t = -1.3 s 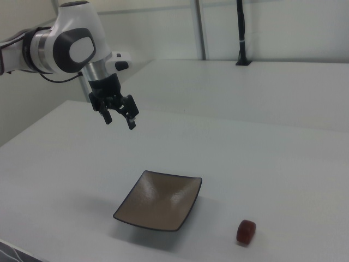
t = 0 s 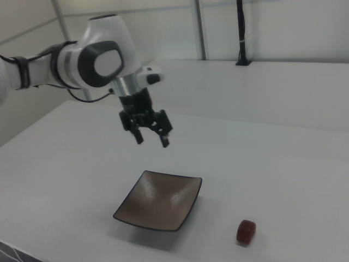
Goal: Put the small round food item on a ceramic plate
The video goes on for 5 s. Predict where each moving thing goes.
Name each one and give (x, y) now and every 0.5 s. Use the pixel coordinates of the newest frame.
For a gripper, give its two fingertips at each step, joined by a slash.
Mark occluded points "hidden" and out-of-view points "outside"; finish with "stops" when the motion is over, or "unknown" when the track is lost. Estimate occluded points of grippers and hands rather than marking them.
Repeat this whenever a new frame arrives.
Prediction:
small dark red food item: (246, 232) (246, 232) (246, 232) (244, 226) (241, 216) (238, 206) (211, 191) (180, 189) (165, 201) (159, 206) (159, 206)
gripper: (166, 145)/(142, 143) (214, 166)/(187, 162) (244, 201)/(216, 194) (261, 229)/(232, 224) (256, 237)/(246, 236) (256, 221)/(253, 221) (217, 194)/(214, 194) (165, 187)/(160, 187) (163, 202)/(145, 201) (172, 187)/(145, 185) (163, 154)/(141, 149)

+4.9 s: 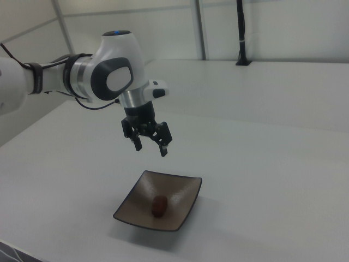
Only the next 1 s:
gripper: (165, 155)/(142, 150) (144, 130)/(123, 126) (137, 125)/(115, 122)

